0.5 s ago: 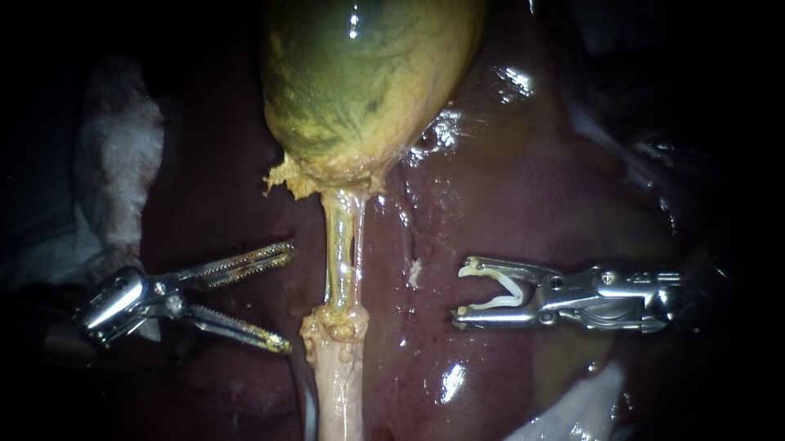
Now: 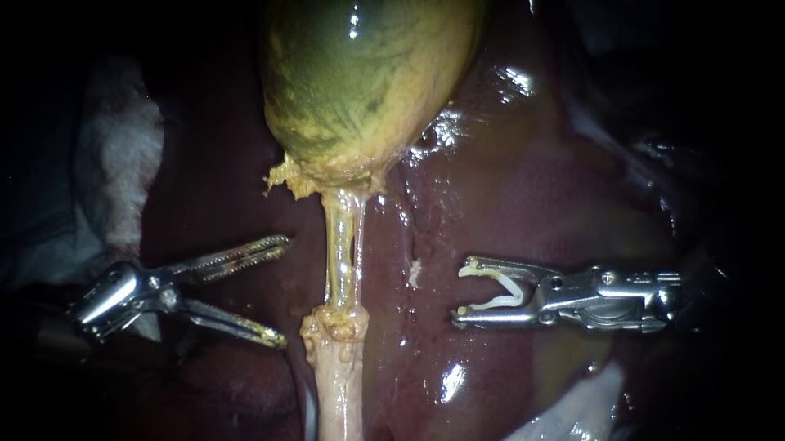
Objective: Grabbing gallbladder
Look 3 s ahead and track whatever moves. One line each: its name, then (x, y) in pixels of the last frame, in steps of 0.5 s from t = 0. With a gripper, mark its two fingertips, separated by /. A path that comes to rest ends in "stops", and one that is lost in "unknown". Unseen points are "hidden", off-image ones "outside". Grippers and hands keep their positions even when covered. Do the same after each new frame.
left gripper: (288, 243)/(285, 342) (258, 179)/(269, 262) (265, 149)/(285, 216) (290, 152)/(310, 195) (303, 166)/(313, 184) (294, 176)/(298, 185) (276, 180)/(280, 190)

